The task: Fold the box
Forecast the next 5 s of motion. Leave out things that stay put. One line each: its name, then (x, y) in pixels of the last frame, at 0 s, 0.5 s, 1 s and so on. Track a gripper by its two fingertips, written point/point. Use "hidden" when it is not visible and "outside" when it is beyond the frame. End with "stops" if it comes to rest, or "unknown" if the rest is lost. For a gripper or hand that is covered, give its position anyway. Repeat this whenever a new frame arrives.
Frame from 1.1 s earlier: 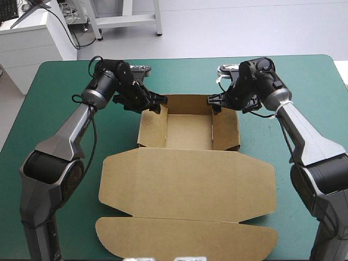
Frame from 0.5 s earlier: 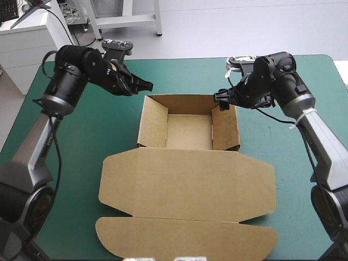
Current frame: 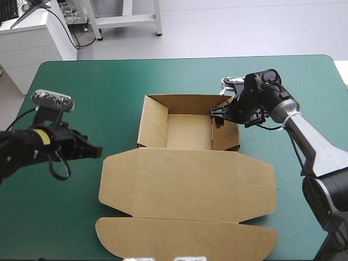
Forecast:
brown cardboard box with open lid: (188, 182) (188, 182) (192, 185) (242, 145) (295, 148) (299, 152) (287, 140) (275, 144) stops
left gripper: (100, 153)/(86, 139) (81, 211)/(71, 186) (81, 219)/(69, 193) (82, 222)/(71, 198) (82, 223)/(71, 200) (82, 223)/(71, 200) (82, 223)/(71, 200) (80, 224)/(69, 199) (64, 248)/(56, 206) (67, 258)/(59, 214) (75, 255)/(66, 212)
right gripper: (218, 128)/(246, 127) (218, 136)/(244, 135) (231, 134)/(234, 134) (286, 105)/(290, 105) (347, 119)/(347, 120) (339, 124)/(347, 132) (328, 100)/(347, 109) (263, 96)/(283, 82) (267, 165)/(276, 138) (273, 217)/(283, 179) (276, 237)/(288, 194)

